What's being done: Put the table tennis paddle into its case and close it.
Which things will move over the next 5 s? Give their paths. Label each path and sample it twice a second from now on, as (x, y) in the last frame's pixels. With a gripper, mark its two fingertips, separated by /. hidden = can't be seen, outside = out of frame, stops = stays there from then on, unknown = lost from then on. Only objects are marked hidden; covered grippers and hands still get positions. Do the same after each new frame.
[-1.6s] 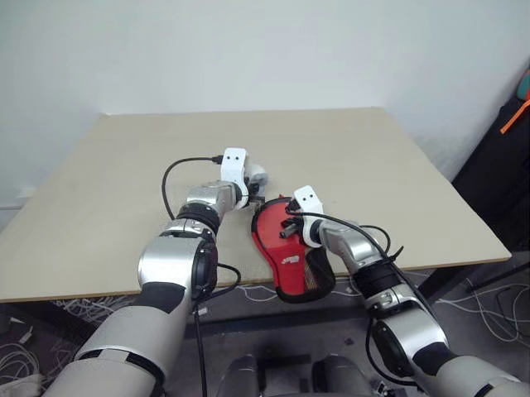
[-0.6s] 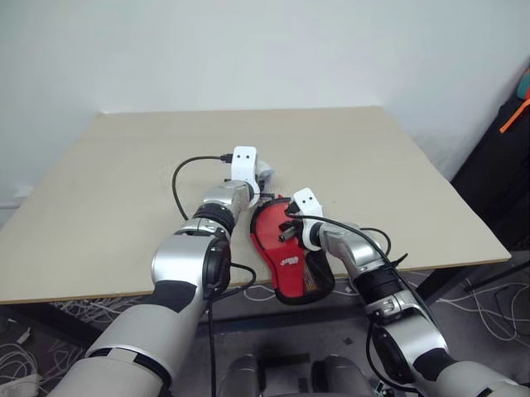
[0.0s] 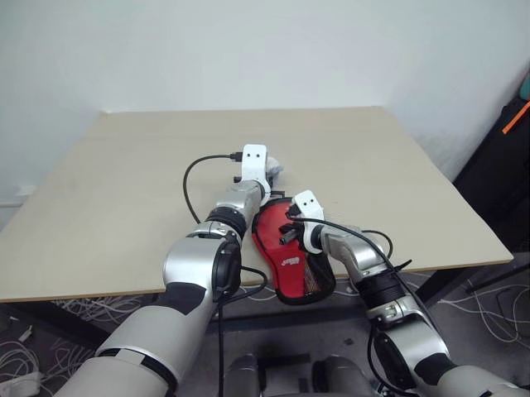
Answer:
blue-grey plush keychain: (267, 171) (278, 171) (289, 171) (301, 171) (298, 168) (296, 167) (293, 172) (288, 179) (290, 179) stops
left gripper: (270, 175)/(265, 172) (281, 174)/(276, 172) (291, 174)/(286, 171) (302, 175)/(297, 172) (300, 171)/(295, 169) (301, 171)/(292, 167) (309, 183)/(279, 169) (295, 189)/(266, 172) (288, 192)/(261, 174) (279, 195)/(253, 176) (273, 188)/(246, 173)

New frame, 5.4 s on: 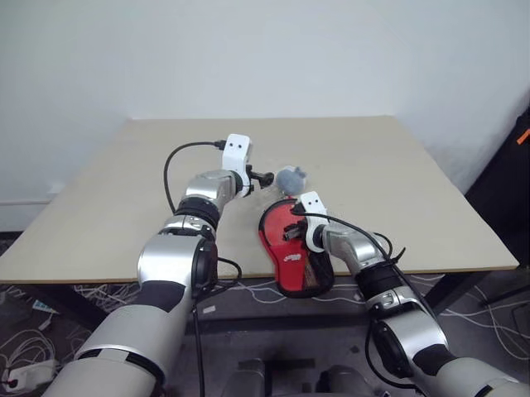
red and black paddle case: (296, 243) (297, 245) (297, 246) (297, 246) (292, 247) (292, 247) (292, 247) (290, 246) (288, 253) (285, 263) (285, 261)
blue-grey plush keychain: (291, 180) (290, 179) (289, 177) (289, 177) (288, 177) (289, 177) (289, 177) (287, 178) (285, 180) (279, 187) (280, 188)
left gripper: (272, 178)/(247, 167) (262, 193)/(246, 186) (251, 209)/(246, 205) (257, 214)/(255, 211) stops
right gripper: (284, 229)/(287, 226) (297, 225)/(301, 221) (310, 220)/(314, 217) (323, 236)/(327, 233) (319, 243)/(322, 239) (317, 237)/(320, 234) (315, 243)/(318, 240) (313, 245)/(316, 241) (311, 252)/(314, 249) (308, 263)/(311, 260) (308, 257)/(311, 254)

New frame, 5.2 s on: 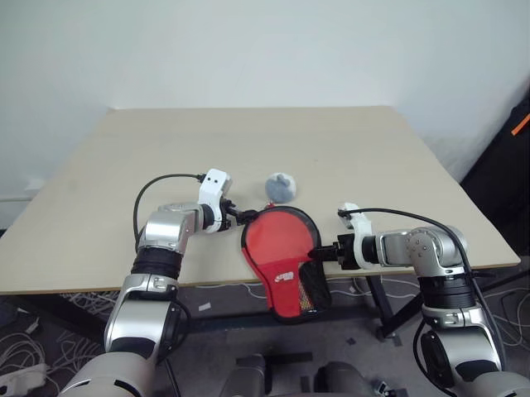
left gripper: (258, 215)/(256, 213) (258, 215)/(256, 212) (271, 227)/(260, 215) (279, 235)/(266, 221) (278, 234)/(272, 228) (278, 237)/(275, 234) stops
right gripper: (308, 255)/(311, 251) (300, 223)/(305, 220) (299, 197)/(305, 194) (304, 186)/(309, 182) (306, 181)/(311, 177) (294, 178)/(302, 173) (270, 186)/(283, 176) (264, 190)/(277, 179) (270, 189)/(275, 183) stops

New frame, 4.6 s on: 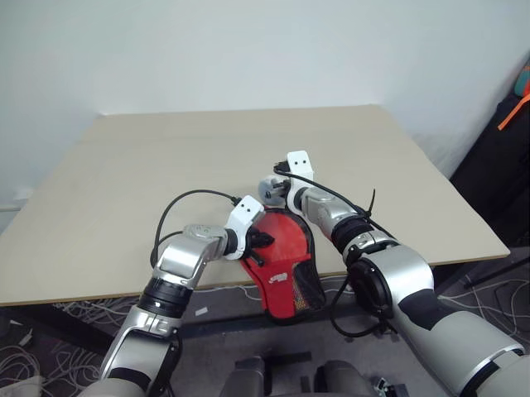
red and black paddle case: (280, 261) (282, 260) (282, 259) (283, 259) (287, 260) (291, 262) (295, 264) (300, 266) (306, 269) stops
blue-grey plush keychain: (273, 190) (277, 190) (293, 192) (309, 193) (332, 207) (352, 228) (373, 249) (382, 274) (390, 299) (399, 349) (367, 338)
left gripper: (274, 240)/(271, 237) (276, 239)/(272, 236) (277, 239)/(273, 236) (277, 239)/(274, 236) (280, 239)/(277, 236) (283, 240)/(280, 237) (287, 241)/(283, 237) (291, 242)/(288, 238) stops
right gripper: (272, 188)/(275, 184) (274, 188)/(277, 183) (297, 190)/(300, 185) (319, 192)/(323, 187) (344, 209)/(347, 204) (363, 234)/(366, 229) (382, 260)/(386, 254) (391, 294)/(397, 288) (399, 330)/(406, 323) (416, 384)/(421, 376) (392, 352)/(405, 328)

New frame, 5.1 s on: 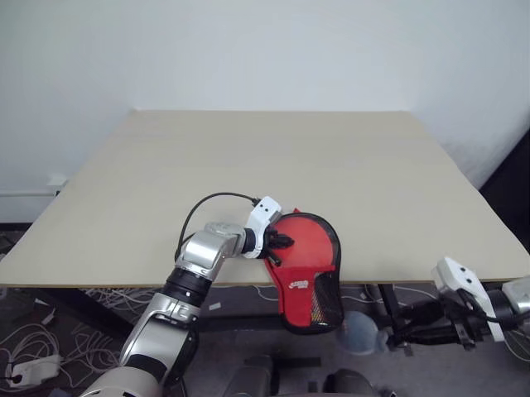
red and black paddle case: (304, 269) (303, 269) (302, 270) (301, 268) (295, 266) (291, 259) (301, 242) (314, 224) (317, 217) stops
blue-grey plush keychain: (359, 333) (356, 340) (353, 348) (318, 343) (311, 336) (335, 317) (339, 303) (336, 292) (335, 286) stops
left gripper: (294, 242)/(291, 239) (285, 237)/(282, 235) (277, 233)/(273, 230) (266, 231)/(262, 228) (260, 233)/(257, 231) (259, 234)/(256, 232) (260, 236)/(256, 234) (260, 239)/(257, 237) (258, 240)/(256, 238) (249, 237)/(242, 232) (238, 233)/(224, 225)
right gripper: (386, 342)/(400, 313) (367, 296)/(377, 277) (348, 251)/(355, 240) (330, 239)/(335, 236) (322, 236)/(327, 233) (319, 222)/(323, 220) (328, 210)/(332, 207) (340, 198)/(344, 194) (340, 194)/(344, 191) (324, 197)/(333, 192) (308, 200)/(325, 193)

